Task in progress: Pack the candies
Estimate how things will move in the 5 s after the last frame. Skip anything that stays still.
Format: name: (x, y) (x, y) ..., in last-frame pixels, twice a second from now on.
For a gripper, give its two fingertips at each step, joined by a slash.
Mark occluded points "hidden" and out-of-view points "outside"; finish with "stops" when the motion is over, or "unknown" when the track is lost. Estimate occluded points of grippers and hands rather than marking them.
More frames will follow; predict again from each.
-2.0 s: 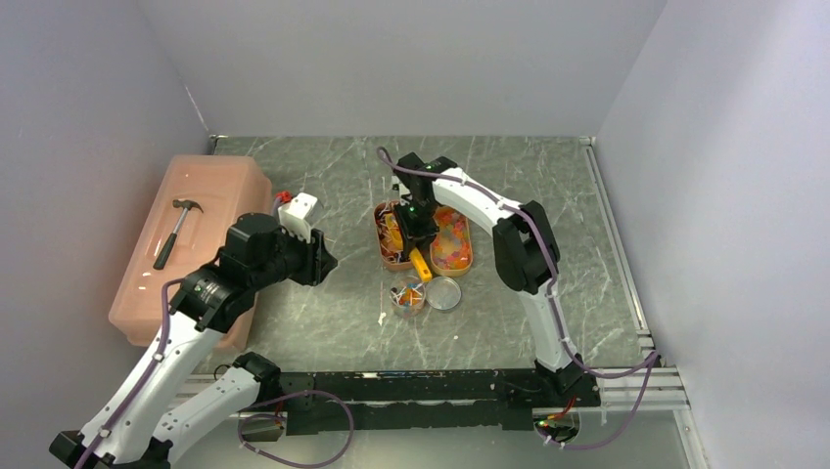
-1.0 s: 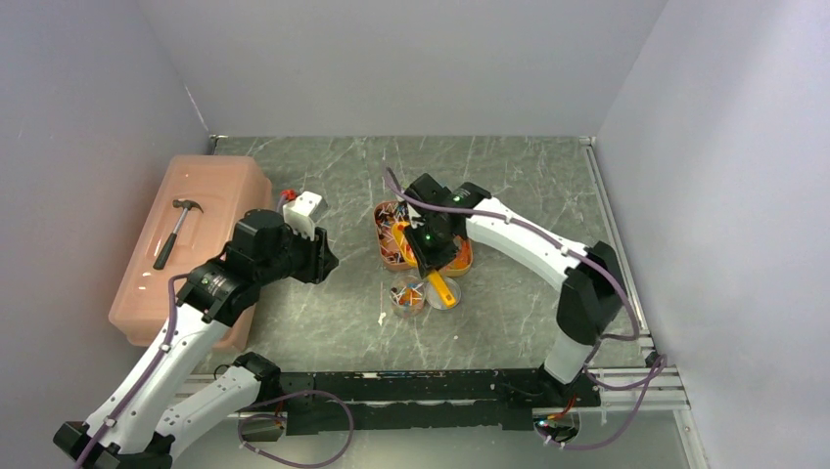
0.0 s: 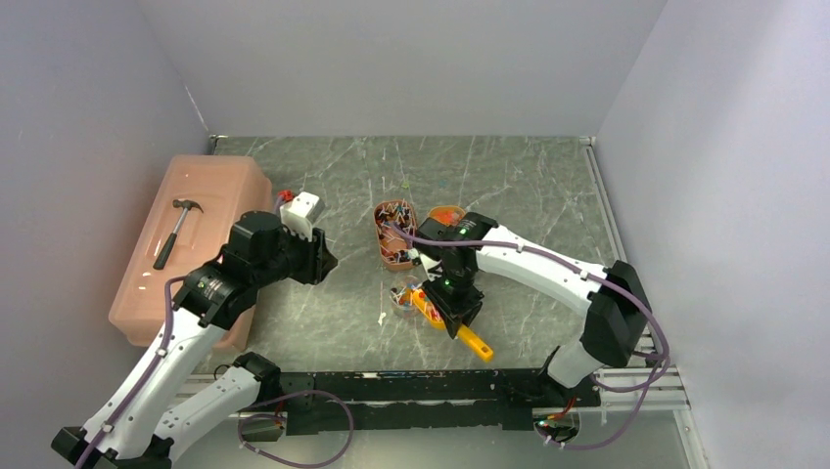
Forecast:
yellow plastic scoop: (445, 320) (438, 320) (434, 319) (431, 319) (447, 305) (477, 285) (498, 272) (512, 265) stops
robot's right gripper: (454, 335)/(462, 330) (445, 334)/(453, 329) (437, 332)/(446, 329) (437, 333)/(446, 330) (450, 320)/(459, 318) (474, 293)/(484, 291) (496, 277)/(506, 277) (507, 273)/(515, 275) (508, 277)/(517, 279) (506, 264)/(529, 270) (468, 255)/(488, 256)

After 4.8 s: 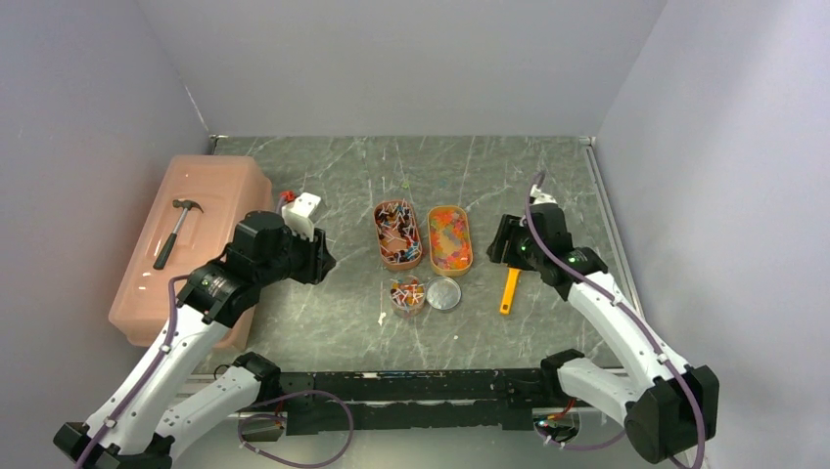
clear round candy jar: (407, 297) (407, 297) (407, 297) (407, 297) (408, 298) (407, 301) (403, 299) (401, 298) (401, 303) (401, 308) (400, 312)
robot's right gripper: (489, 251)/(510, 255) (438, 270)/(452, 268) (422, 283)/(432, 281) (421, 287)/(426, 286) (425, 286)/(426, 286) (423, 287)/(424, 287) (422, 292)/(422, 292) (419, 292)/(420, 291) (420, 291)/(420, 290) (418, 298)/(419, 298) (417, 300)/(418, 300)

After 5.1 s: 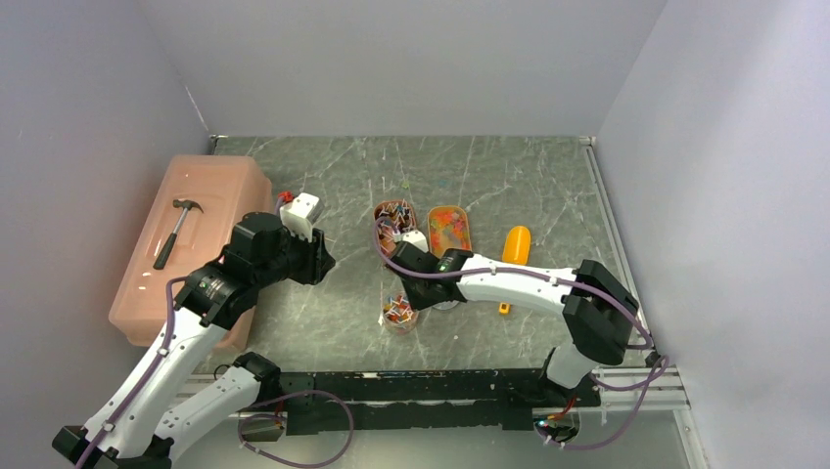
round silver lid: (444, 294) (444, 294) (444, 294) (444, 294) (444, 294) (444, 294) (444, 294) (442, 294) (449, 291) (438, 279) (410, 272)
robot's left gripper: (323, 257)/(334, 261) (323, 257)/(334, 261) (323, 257)/(334, 261) (324, 257)/(335, 261) (324, 257)/(335, 261) (325, 257)/(336, 262) (325, 257)/(336, 262) (324, 257)/(336, 262) (329, 260)/(341, 265) (352, 266)/(366, 271) (370, 271)/(380, 271)
robot's right gripper: (417, 302)/(417, 302) (412, 300)/(421, 296) (415, 282)/(426, 278) (426, 285)/(428, 284) (441, 292)/(448, 290) (455, 294)/(464, 293) (455, 291)/(464, 290) (459, 291)/(460, 291) (467, 285)/(468, 285) (459, 273)/(460, 273) (426, 262)/(427, 262)

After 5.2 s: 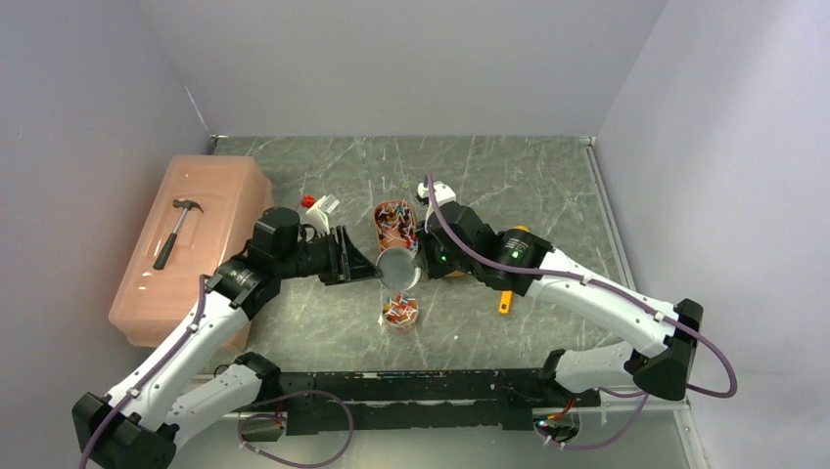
robot's right gripper: (417, 259)/(418, 259) (411, 262)/(411, 262) (409, 263)/(413, 261) (418, 283)/(430, 271) (407, 321)/(411, 300) (405, 313)/(408, 297) (403, 315)/(405, 304) (396, 309)/(398, 304) (398, 304)/(400, 301) stops

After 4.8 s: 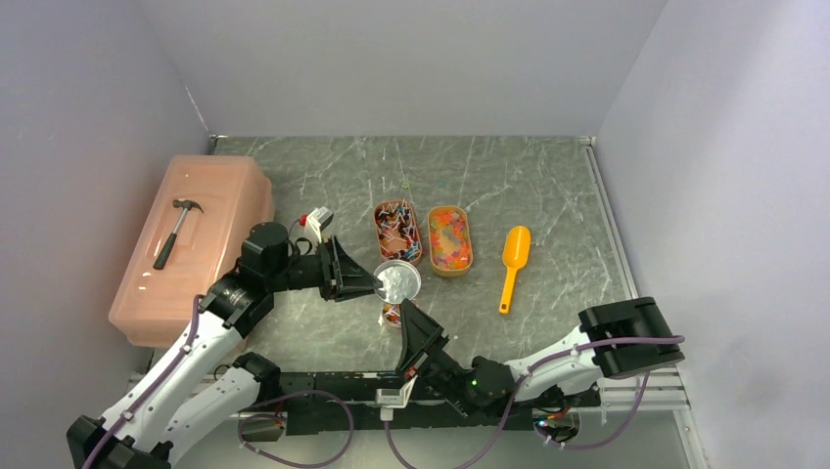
round silver lid: (397, 281) (401, 274) (403, 252) (403, 259) (403, 277) (401, 293) (400, 301) stops
robot's left gripper: (379, 288)/(382, 283) (359, 275)/(370, 269) (331, 272)/(346, 269) (333, 277)/(348, 274) (339, 280)/(353, 278) (349, 290)/(364, 287) (363, 303)/(379, 301) (371, 310)/(386, 308) stops
robot's right gripper: (399, 303)/(400, 302) (403, 293)/(405, 290) (412, 255)/(416, 251) (417, 251)/(420, 248) (422, 257)/(424, 255) (417, 283)/(419, 283) (415, 291)/(417, 292) (415, 295)/(416, 296) stops

